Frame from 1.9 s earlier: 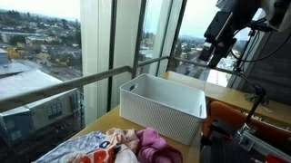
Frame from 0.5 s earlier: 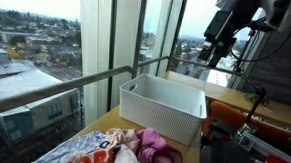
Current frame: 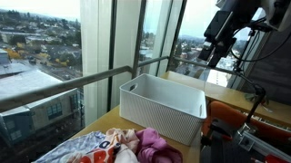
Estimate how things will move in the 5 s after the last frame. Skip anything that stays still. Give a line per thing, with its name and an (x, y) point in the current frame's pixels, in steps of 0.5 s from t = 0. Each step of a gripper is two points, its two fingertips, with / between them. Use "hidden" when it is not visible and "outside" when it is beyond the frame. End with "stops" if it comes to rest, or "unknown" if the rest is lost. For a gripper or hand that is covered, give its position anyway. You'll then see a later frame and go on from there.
pink cloth: (157, 149) (157, 149) (157, 149) (157, 149) (157, 149) (157, 149) (156, 149) (153, 149) (148, 147) (144, 134) (148, 76)
gripper: (210, 67)/(202, 60) (210, 67)/(202, 60) (210, 67)/(202, 60) (210, 67)/(202, 60) (205, 76)/(196, 73) (180, 111)/(168, 121) (170, 134)/(160, 152) (160, 153)/outside (154, 158)/(153, 159) (143, 120)/(142, 121) (153, 45)/(152, 45)

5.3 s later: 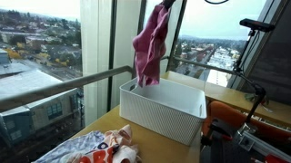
pink cloth: (151, 46) (167, 41) (158, 88) (157, 101) (157, 102) hidden hidden (157, 102) (157, 102) (157, 102) hidden
peach shirt with red print: (112, 149) (112, 149) (112, 149) (112, 149) (112, 149) (110, 152) (109, 139) (121, 100) (150, 62) (169, 71) (165, 99)
gripper: (166, 8)/(166, 8) (178, 8)/(177, 8) (171, 58)/(169, 59) (162, 74)/(154, 79) (127, 134)/outside outside (103, 149)/(99, 153) (121, 85)/(119, 86) (158, 37)/(156, 36) (172, 61)/(170, 61) (169, 85)/(163, 87)

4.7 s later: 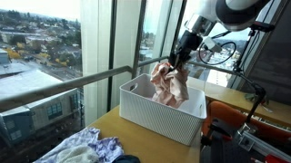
peach shirt with red print: (170, 86) (163, 104) (163, 104) (163, 104) hidden hidden hidden hidden (163, 104) stops
purple checkered garment: (83, 148) (83, 148) (83, 148) (83, 148) (83, 148) (83, 148) (82, 148) (78, 146) hidden (43, 161) (73, 157)
off-white towel: (77, 158) (77, 158) (77, 158) (77, 158) (77, 158) (76, 158) (73, 158) (71, 154) (74, 141) (79, 128) (102, 107)
navy garment: (126, 161) (126, 161) (126, 161) (126, 161) (126, 161) (126, 161) (124, 160) (125, 156) (124, 137) (127, 123) (144, 95)
gripper: (172, 75)/(170, 75) (167, 83)/(159, 86) (154, 85)/(143, 92) (133, 117)/(116, 133) (118, 158)/outside outside outside (101, 156)/(96, 161) (103, 117)/(98, 120) (113, 90)/(109, 91) (133, 54)/(129, 53)

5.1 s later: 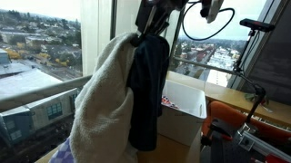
purple checkered garment: (77, 156) (120, 121) (154, 93) (170, 77) (173, 62) (177, 51) (181, 47) (180, 51) (171, 69) (166, 81) (161, 93)
off-white towel: (105, 104) (147, 64) (178, 31) (190, 14) (192, 8) (195, 4) (200, 3) (197, 5) (180, 14) (166, 33) (152, 52)
navy garment: (147, 91) (186, 53) (214, 23) (222, 10) (222, 4) (223, 1) (225, 0) (222, 1) (210, 7) (195, 24) (180, 42)
gripper: (137, 47)/(134, 46) outside outside outside outside outside outside outside outside outside (170, 8)/(168, 7)

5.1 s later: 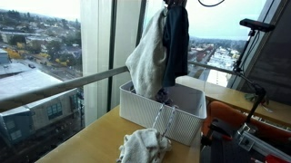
purple checkered garment: (160, 96) (162, 103) (164, 106) stops
off-white towel: (148, 57) (151, 75) (157, 79) (158, 86) (156, 92) (154, 95) stops
navy garment: (176, 47) (181, 73) (187, 81) (188, 89) (187, 97) (186, 105) (183, 108) (181, 107) stops
gripper: (168, 18)/(165, 17) (172, 47)/(169, 47) (182, 56)/(180, 56) (183, 69)/(181, 70) (180, 84)/(178, 85) (174, 104)/(172, 105) (169, 114)/(166, 117) (167, 102)/(159, 108) (160, 85)/(150, 91) (151, 88)/(140, 98) (149, 116)/(139, 133)

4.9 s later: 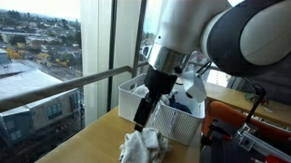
off-white towel: (144, 148) (144, 148) (144, 148) (144, 148) (142, 150) (140, 148) (137, 130) (138, 109) (147, 88) (156, 76) (162, 67)
gripper: (149, 112)/(138, 129) (150, 131)/(141, 152) (147, 142)/outside (145, 151)/outside (139, 161)/outside (135, 158)/(133, 161) (134, 120)/(133, 122) (148, 80)/(146, 82) (161, 58)/(160, 59) (170, 43)/(169, 43) (174, 42)/(173, 42)

